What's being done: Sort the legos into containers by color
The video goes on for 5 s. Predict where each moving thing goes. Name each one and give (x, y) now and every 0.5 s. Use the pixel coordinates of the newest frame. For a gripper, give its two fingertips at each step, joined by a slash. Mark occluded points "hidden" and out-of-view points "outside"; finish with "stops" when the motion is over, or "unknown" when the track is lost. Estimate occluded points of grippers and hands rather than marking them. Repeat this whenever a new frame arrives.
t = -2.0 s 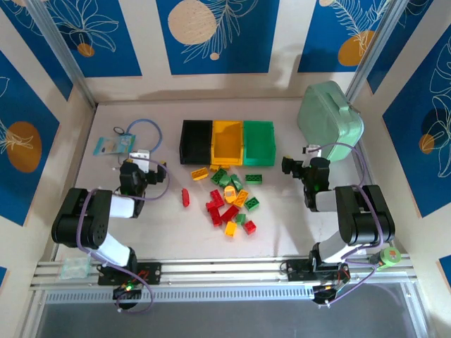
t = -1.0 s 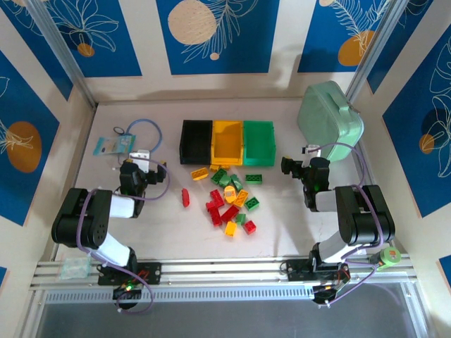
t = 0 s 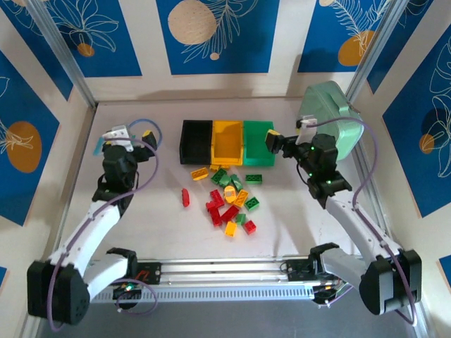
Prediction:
red curved lego: (185, 197) (185, 197) (185, 197) (185, 197) (186, 196) (191, 180) (195, 170) hidden hidden (195, 149) (195, 149)
robot's left gripper: (119, 139)/(146, 133) (157, 169)/(180, 167) (175, 193)/(193, 191) (180, 197)/(194, 195) (184, 196)/(190, 196) (189, 178)/(194, 178) (195, 156)/(200, 156) (192, 145)/(200, 145) (186, 146)/(201, 145) (174, 164)/(190, 162) (175, 191)/(191, 190)
robot's right gripper: (272, 132)/(297, 129) (275, 154)/(293, 163) (254, 169)/(271, 172) (249, 176)/(264, 178) (250, 176)/(263, 178) (253, 176)/(266, 178) (256, 178)/(269, 180) (258, 180)/(271, 182) (256, 182)/(270, 184) (245, 184)/(259, 184) (229, 186)/(243, 184)

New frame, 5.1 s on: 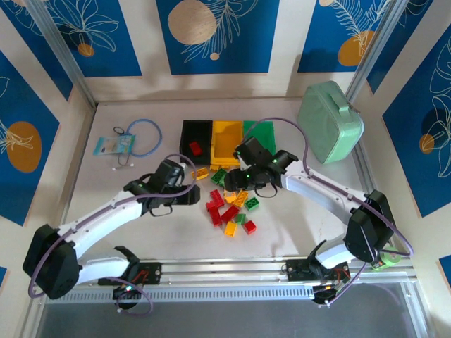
small red lego: (211, 206) hidden hidden hidden hidden hidden hidden hidden (204, 151) stops
robot's left gripper: (180, 194)/(196, 194) (201, 201)/(216, 205) (203, 204)/(216, 206) (205, 202)/(213, 203) (200, 200)/(206, 201) (192, 169)/(198, 169) (194, 147)/(200, 147) (192, 145)/(206, 143) (181, 152)/(196, 150) (168, 183)/(183, 181) (164, 194)/(179, 191)
robot's right gripper: (230, 185)/(244, 183) (244, 185)/(259, 185) (247, 188)/(261, 188) (248, 188)/(261, 188) (248, 187)/(261, 188) (248, 188)/(261, 188) (248, 188)/(261, 188) (248, 188)/(262, 189) (247, 195)/(263, 195) (247, 209)/(264, 209) (249, 203)/(264, 205)

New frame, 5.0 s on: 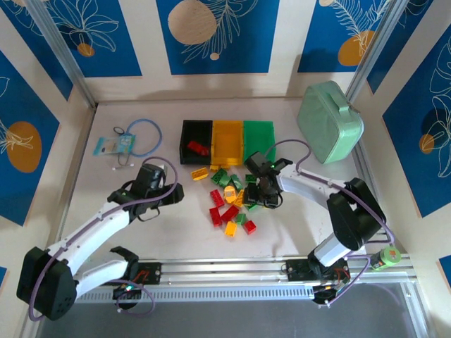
green square lego: (252, 204) (250, 203) (250, 202) (253, 201) (257, 196) (259, 165) (260, 143) (261, 144) hidden (263, 146) (263, 146)
robot's left gripper: (164, 194)/(179, 191) (163, 197)/(178, 194) (163, 198)/(178, 194) (164, 197)/(178, 194) (165, 197)/(179, 194) (166, 197)/(181, 194) (170, 197)/(185, 195) (172, 200)/(187, 197) (180, 199)/(195, 198) (186, 181)/(202, 178) (191, 177)/(203, 173)
robot's right gripper: (249, 203)/(264, 205) (248, 203)/(260, 205) (248, 200)/(255, 202) (254, 200)/(258, 201) (259, 198)/(262, 199) (259, 165)/(262, 166) (260, 143)/(263, 144) (257, 145)/(267, 147) (252, 167)/(264, 169) (254, 183)/(268, 185) (255, 182)/(269, 185)

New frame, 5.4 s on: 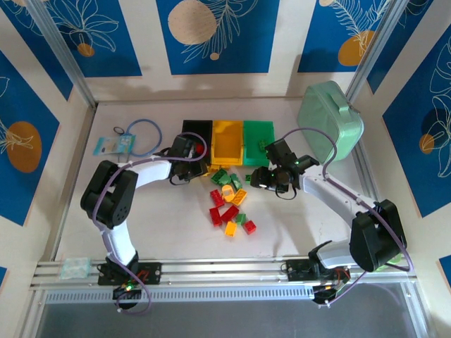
long yellow lego: (201, 173) (205, 161) (210, 150) (217, 143) (225, 145) (230, 147) (230, 147) (230, 147) (230, 147) hidden (230, 147)
small red lego: (249, 227) (249, 227) (249, 227) (249, 227) (249, 227) (249, 227) (249, 227) (249, 227) hidden hidden (195, 145)
robot's left gripper: (196, 174)/(204, 171) (196, 175)/(199, 174) (200, 157)/(203, 156) (212, 141)/(215, 140) (212, 137)/(225, 135) (204, 153)/(217, 153) (183, 183)/(197, 183) (172, 190)/(186, 189) (169, 193)/(183, 192) (162, 199)/(177, 198) (160, 205)/(174, 203)
robot's right gripper: (256, 183)/(270, 186) (256, 183)/(269, 185) (258, 182)/(271, 185) (263, 186)/(276, 189) (263, 186)/(276, 189) (251, 200)/(267, 201) (243, 225)/(262, 222) (244, 229)/(259, 226) (244, 221)/(251, 219) (215, 160)/(222, 159) (196, 143)/(202, 142)

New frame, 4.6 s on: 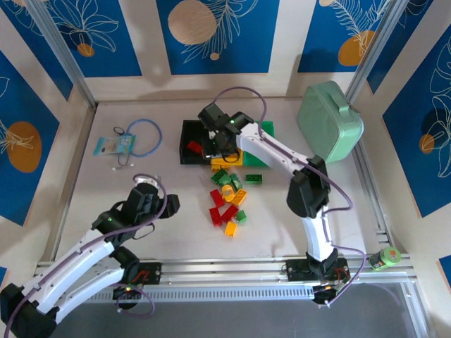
small red lego: hidden (195, 145) (191, 154) (191, 154) (191, 154) (191, 154) (191, 154) (191, 154) hidden (191, 154) (191, 154)
long red lego: (216, 217) (216, 217) (216, 217) (216, 217) (216, 217) (216, 217) (213, 218) (204, 200) (198, 155) (199, 142) hidden
robot's left gripper: (161, 201)/(176, 199) (159, 206)/(174, 203) (164, 209)/(178, 207) (189, 211)/(204, 212) (205, 212)/(220, 212) (208, 210)/(223, 210) (209, 212)/(217, 211) (200, 194)/(207, 194) (193, 149)/(200, 147) (193, 134)/(201, 133) (186, 141)/(199, 139)
robot's right gripper: (210, 155)/(217, 154) (196, 144)/(202, 143) (192, 142)/(207, 140) (219, 150)/(236, 149) (240, 167)/(256, 169) (243, 170)/(258, 172) (245, 173)/(260, 175) (248, 178)/(263, 180) (251, 190)/(265, 192) (248, 195)/(262, 197) (247, 198)/(262, 200)

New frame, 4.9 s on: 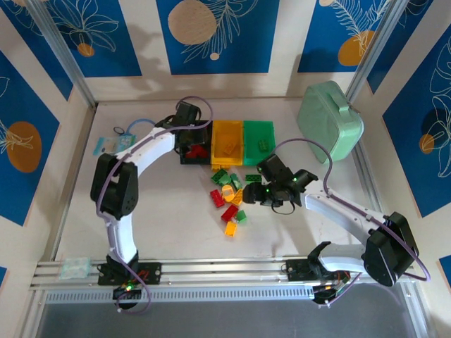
long yellow lego: (239, 197) (239, 197) (239, 197) (240, 197) (242, 194) (238, 169) (233, 143) (230, 140) stops
robot's left gripper: (188, 139)/(201, 137) (175, 156)/(189, 153) (166, 175)/(181, 173) (164, 186)/(178, 183) (164, 190)/(179, 187) (166, 193)/(181, 191) (171, 200)/(185, 199) (171, 203)/(186, 202) (185, 201)/(201, 201) (203, 199)/(218, 200) (209, 198)/(224, 200)
robot's right gripper: (247, 198)/(262, 199) (242, 196)/(257, 198) (237, 195)/(251, 196) (237, 200)/(249, 201) (241, 200)/(247, 200) (236, 163)/(241, 164) (232, 146)/(237, 146) (227, 144)/(240, 143) (238, 149)/(252, 150) (251, 167)/(264, 168) (256, 173)/(269, 175)

